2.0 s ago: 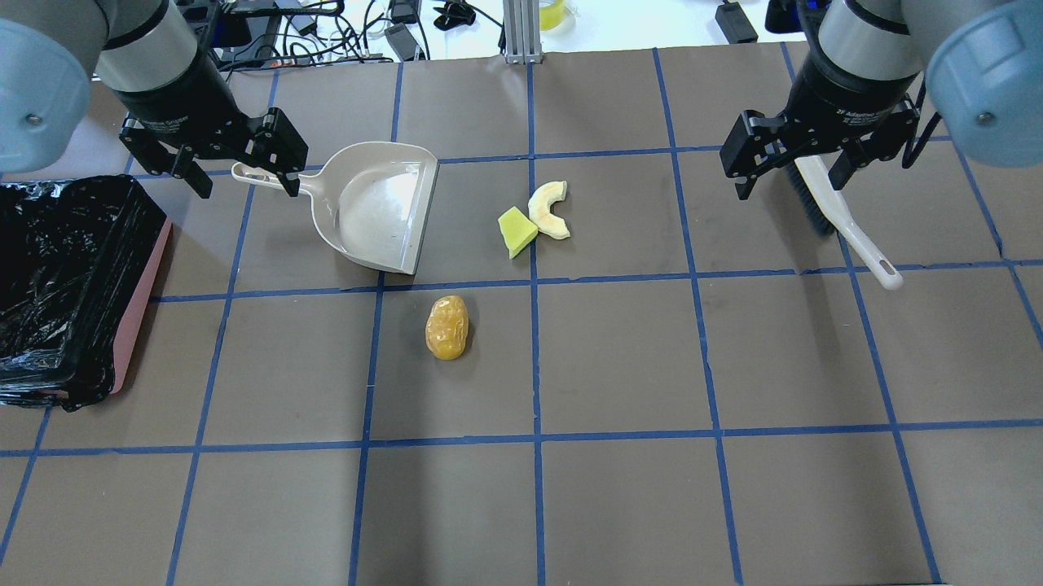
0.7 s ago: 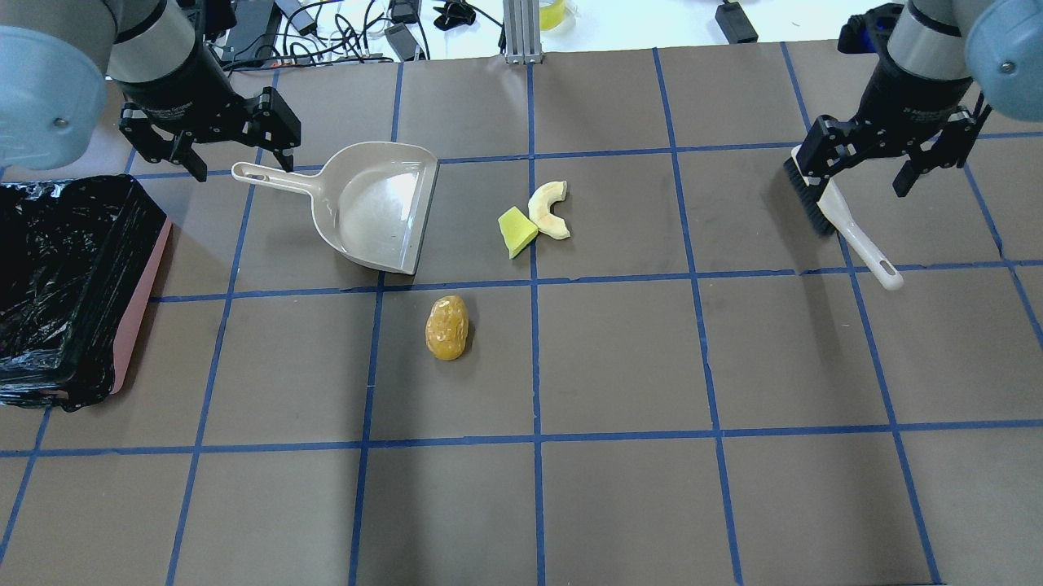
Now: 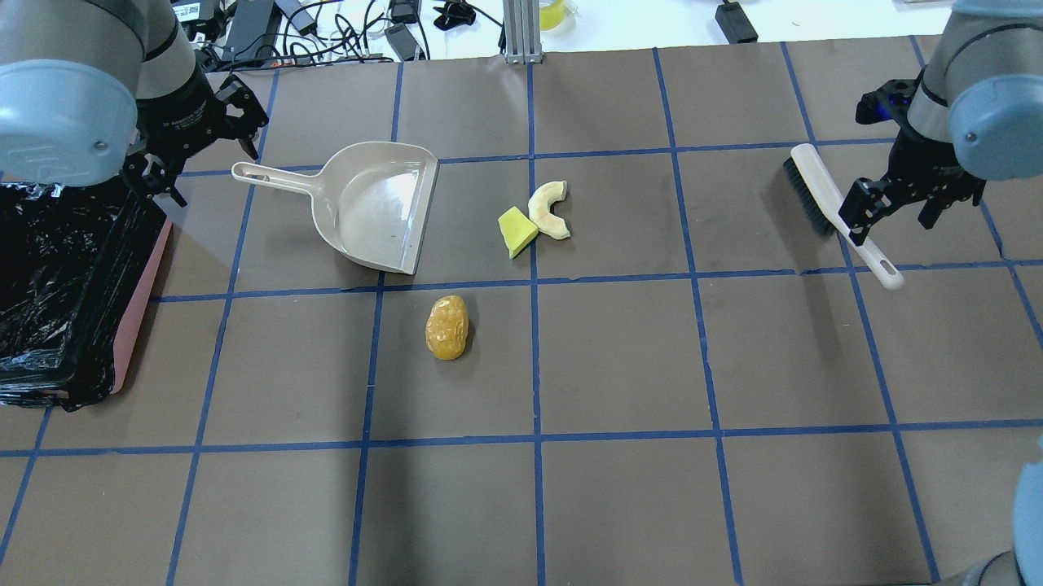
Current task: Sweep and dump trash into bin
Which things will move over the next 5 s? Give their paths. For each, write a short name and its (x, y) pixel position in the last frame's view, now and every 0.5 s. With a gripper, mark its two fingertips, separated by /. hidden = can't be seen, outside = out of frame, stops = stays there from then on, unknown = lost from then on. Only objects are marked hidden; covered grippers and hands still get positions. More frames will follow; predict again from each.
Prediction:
beige dustpan: (365, 202) (365, 202) (365, 202) (365, 202) (365, 202) (365, 202) (365, 202) (362, 194) (370, 190) (398, 197) (412, 202)
white hand brush with black bristles: (836, 210) (836, 210) (836, 210) (836, 210) (831, 211) (810, 199) (772, 177) (691, 193) (635, 217) (601, 230) (571, 239)
robot's left gripper: (186, 202)/(250, 158) (237, 191)/(266, 138) (262, 189)/(277, 139) (271, 196)/(284, 149) (270, 203)/(284, 157) (267, 209)/(280, 164) (270, 209)/(280, 167) (271, 192)/(275, 175) (273, 174)/(278, 156) (313, 184)/(317, 168) (323, 196)/(327, 180)
robot's right gripper: (856, 242)/(920, 227) (855, 268)/(909, 245) (850, 273)/(900, 248) (854, 273)/(891, 256) (863, 271)/(878, 264) (865, 253)/(882, 247) (797, 231)/(816, 226) (695, 250)/(714, 246) (632, 277)/(651, 276) (598, 288)/(616, 288) (566, 300)/(583, 302)

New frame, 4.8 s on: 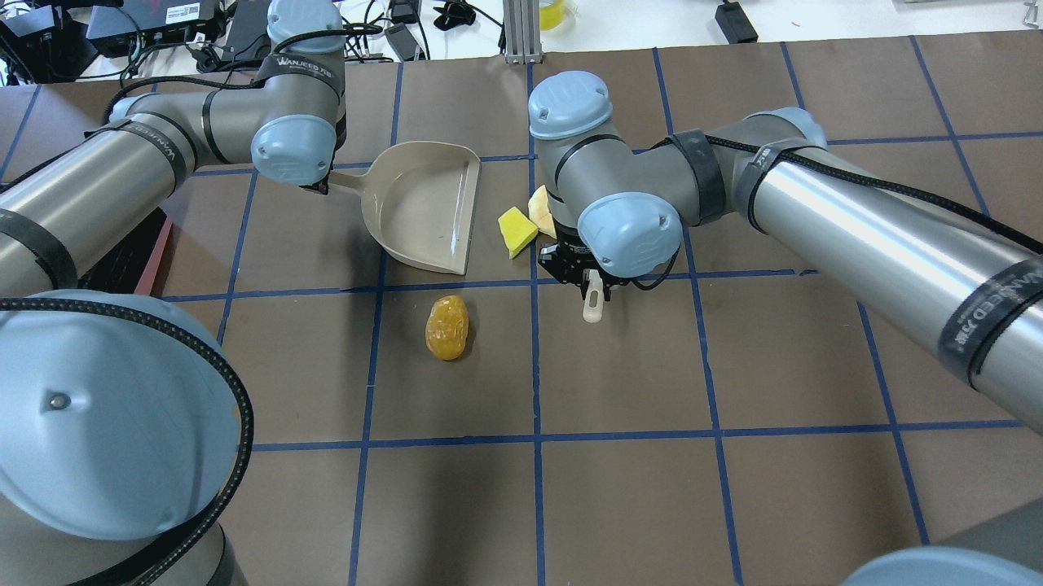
beige dustpan: (411, 202) (414, 203) (414, 203) (414, 203) (414, 203) (421, 201) (409, 199) (379, 203) (336, 221) (325, 258) (323, 289)
white hand brush with black bristles: (590, 238) (547, 241) (494, 225) (453, 209) (471, 202) (499, 197) (542, 220) (581, 266) (574, 335) (520, 390) (495, 405)
yellow sponge piece: (517, 231) (512, 227) (471, 204) (436, 183) (449, 187) (457, 182) (445, 181) (417, 184) (373, 201) (365, 237) (363, 267)
pale curved bread piece: (548, 210) hidden hidden (427, 187) (429, 185) (440, 182) (427, 181) (398, 184) (355, 201) (346, 236) (342, 264)
robot's left gripper: (321, 193)/(326, 177) (324, 197)/(328, 180) (324, 197)/(328, 180) (325, 197)/(329, 181) (325, 196)/(329, 180) (336, 194)/(339, 177) (329, 199)/(333, 183) (281, 199)/(285, 182) (236, 220)/(242, 203) (226, 255)/(233, 238) (227, 291)/(233, 273)
robot's right gripper: (586, 296)/(604, 297) (537, 297)/(554, 300) (460, 280)/(476, 284) (430, 265)/(447, 269) (471, 261)/(488, 261) (505, 254)/(522, 251) (555, 274)/(574, 271) (590, 328)/(610, 328) (558, 390)/(577, 395) (486, 439)/(504, 445) (458, 456)/(476, 463)

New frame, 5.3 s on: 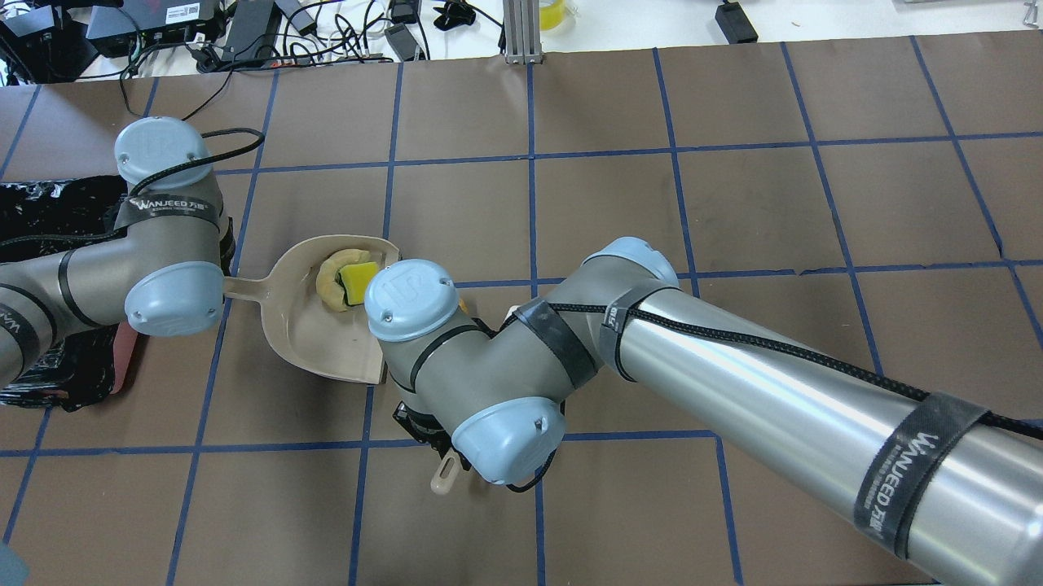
beige dustpan: (321, 306) (342, 306) (357, 306) (359, 307) (361, 307) (362, 308) (366, 307) (343, 281) (296, 234) (248, 186) (138, 178)
white hand brush with black bristles: (486, 400) (458, 378) (435, 359) (422, 347) (410, 335) (419, 324) (468, 302) (565, 268) (694, 231) (822, 193) (859, 191)
yellow sponge piece: (360, 282) hidden hidden hidden hidden (360, 304) (372, 301) (353, 273) (304, 226) (254, 179) (147, 170)
pale curved bread piece: (339, 278) hidden hidden hidden hidden (350, 293) (363, 287) (346, 258) (298, 212) (250, 165) (151, 156)
orange-brown potato: (451, 326) (438, 320) (429, 316) hidden hidden (378, 342) (386, 339) (365, 313) (316, 266) (267, 220) (153, 216)
robot's left gripper: (219, 302)/(224, 283) (235, 308)/(239, 287) (257, 312)/(260, 291) (257, 310)/(261, 290) (257, 310)/(261, 290) (259, 312)/(263, 292) (263, 311)/(267, 292) (265, 303)/(269, 284) (231, 256)/(233, 236) (160, 213)/(161, 193) (23, 202)/(27, 180)
robot's right gripper: (450, 457)/(467, 464) (435, 444)/(452, 451) (397, 420)/(415, 425) (372, 406)/(391, 409) (366, 394)/(385, 396) (410, 389)/(428, 388) (460, 377)/(478, 374) (560, 326)/(580, 325) (736, 259)/(758, 257) (861, 243)/(881, 240) (875, 253)/(894, 251)

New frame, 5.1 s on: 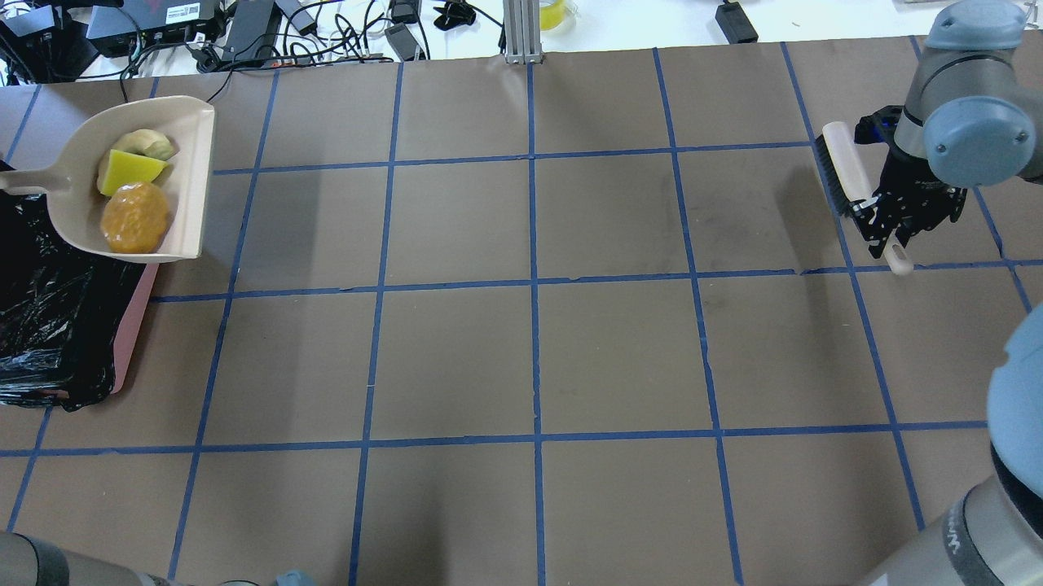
beige dustpan: (121, 179) (31, 222) (9, 223) (0, 212) (0, 182) (0, 160) (0, 154) (0, 147) (12, 124) (114, 96) (234, 132)
white hand brush with black bristles: (859, 192) (849, 207) stops
yellow sponge piece: (130, 171) (31, 211) (9, 216) (0, 211) (9, 203) (35, 244) (46, 282) (38, 278) stops
pale curved bread piece: (135, 156) (37, 190) (12, 194) (1, 188) (9, 174) (16, 202) (25, 276) (47, 344) (47, 347) (47, 347) hidden
orange-brown potato: (135, 218) (18, 264) hidden hidden (9, 254) (31, 275) hidden hidden hidden hidden hidden
robot's left gripper: (7, 204)/(11, 182) outside outside outside outside outside outside outside outside outside (156, 87)/(168, 67)
robot's right gripper: (875, 255)/(893, 252) (863, 267)/(882, 265) (858, 276)/(876, 274) (851, 273)/(884, 270) (842, 261)/(906, 254) (858, 216)/(926, 207) (872, 134)/(955, 121) (805, 105)/(900, 93) (749, 132)/(841, 130) (744, 147)/(836, 147) (754, 130)/(848, 130)

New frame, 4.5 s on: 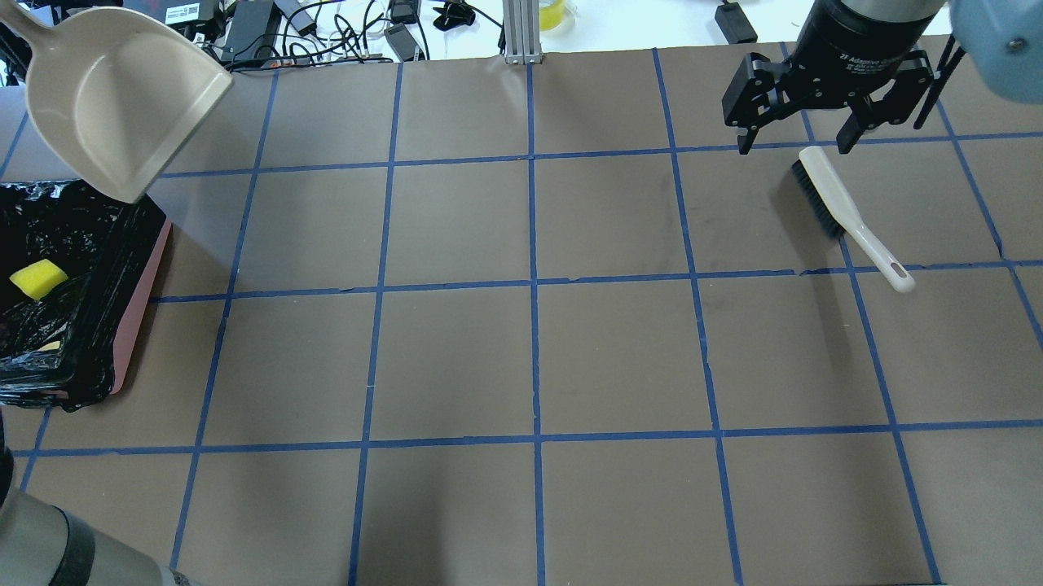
beige dustpan: (114, 96) (235, 133) (327, 164) (346, 180) (356, 187) (367, 191) (367, 191) (367, 186) (367, 190) stops
robot's left gripper: outside (157, 87)/(168, 67) (230, 160)/(236, 141) (259, 188)/(263, 171) (268, 194)/(272, 177) (279, 193)/(284, 177) (280, 190)/(285, 174) (281, 194)/(285, 177) (279, 196)/(283, 179) (272, 198)/(278, 173) (253, 192)/(264, 166)
robot's right gripper: (744, 147)/(836, 147) (754, 130)/(848, 130) (762, 117)/(858, 118) (759, 128)/(855, 129) (759, 135)/(855, 137) (762, 141)/(858, 143) (761, 146)/(858, 148) (756, 176)/(852, 178) (757, 179)/(850, 182) (743, 185)/(834, 187) (733, 165)/(821, 167)

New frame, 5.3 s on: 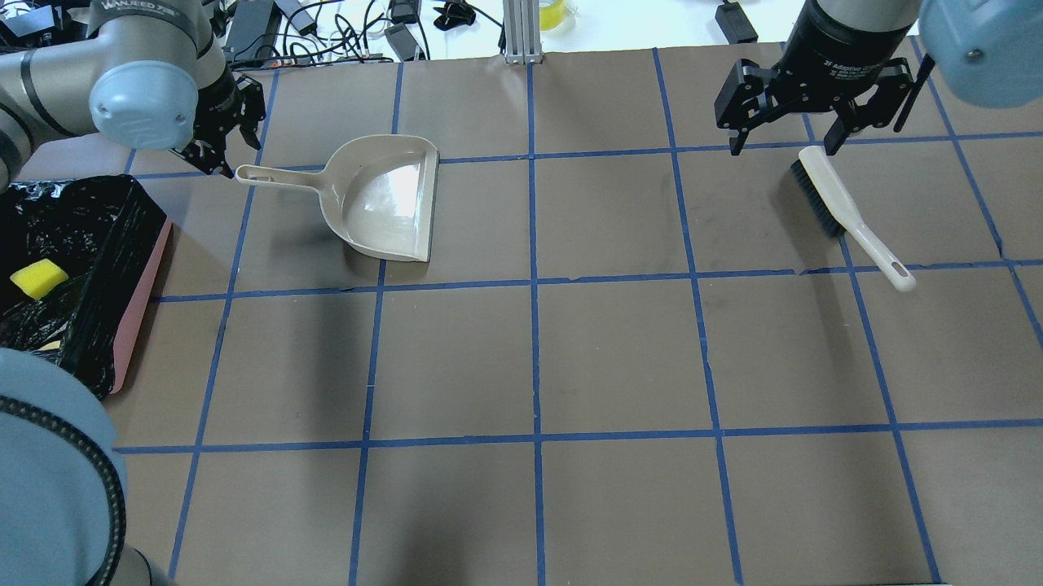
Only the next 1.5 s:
robot's left gripper: (229, 176)/(253, 150) (187, 171)/(245, 139) (229, 195)/(302, 170) (235, 187)/(316, 177)

